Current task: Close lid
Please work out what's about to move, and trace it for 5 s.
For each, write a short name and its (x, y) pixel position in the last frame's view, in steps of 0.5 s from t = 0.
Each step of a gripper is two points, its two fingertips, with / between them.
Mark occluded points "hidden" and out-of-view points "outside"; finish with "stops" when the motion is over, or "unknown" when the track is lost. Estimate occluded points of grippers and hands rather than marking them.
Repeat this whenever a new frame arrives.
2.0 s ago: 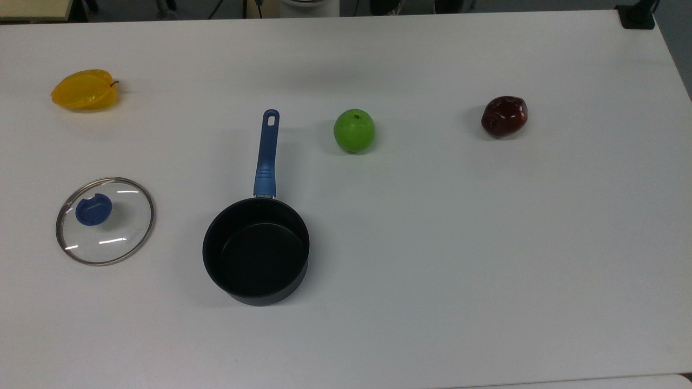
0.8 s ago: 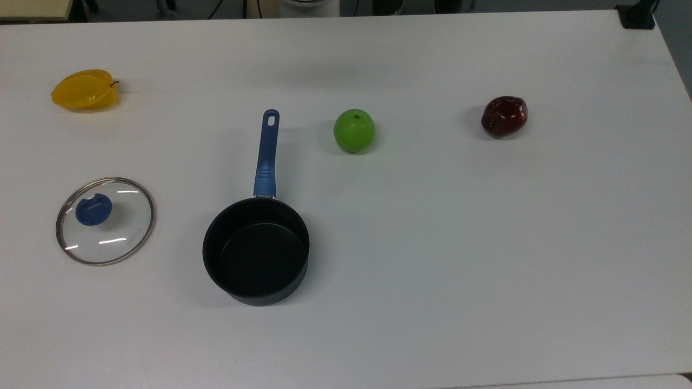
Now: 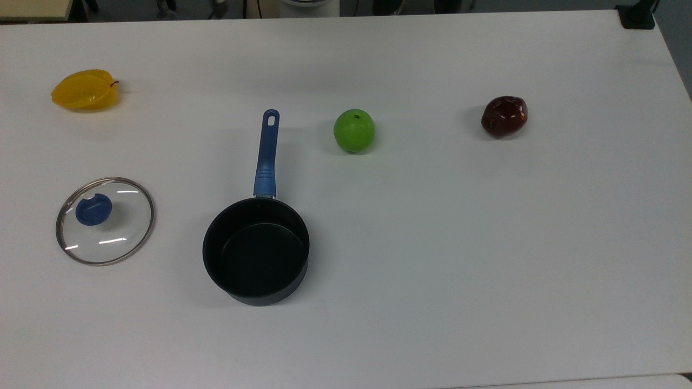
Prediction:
gripper: (162, 2)/(215, 18) (90, 91)/(129, 115) (54, 144)/(73, 176) (60, 159)/(71, 196) (72, 175)/(86, 211) (81, 187)/(96, 222) (84, 192)/(99, 226) (84, 195)/(100, 229) (83, 202)/(97, 231) stops

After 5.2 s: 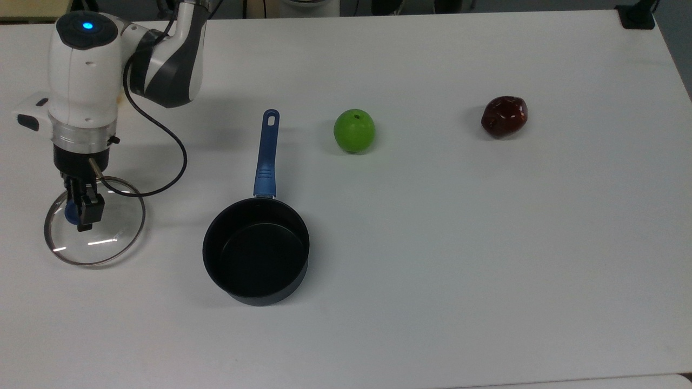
glass lid with blue knob: (94, 220) (86, 211) (142, 215) (210, 221) (245, 226) (244, 230) (247, 238) (250, 244) (258, 244) stops
gripper: (74, 206)/(85, 229) (61, 195)/(72, 219) (117, 200)/(133, 225) (195, 209)/(217, 232) (221, 210)/(244, 233) (227, 214)/(250, 237) (225, 221)/(248, 244) (228, 227)/(250, 251) (242, 229)/(264, 251) (240, 227)/(264, 253) (232, 216)/(266, 251)

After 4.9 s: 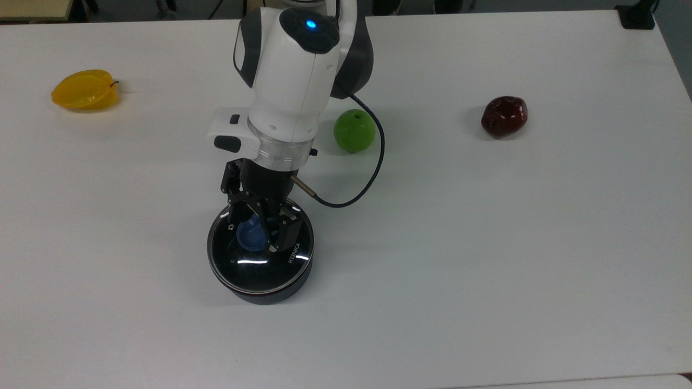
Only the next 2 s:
gripper: (236, 221)/(268, 254) (223, 184)/(259, 222) (199, 69)/(250, 92) (204, 9)/(262, 17) (202, 8)/(260, 14)

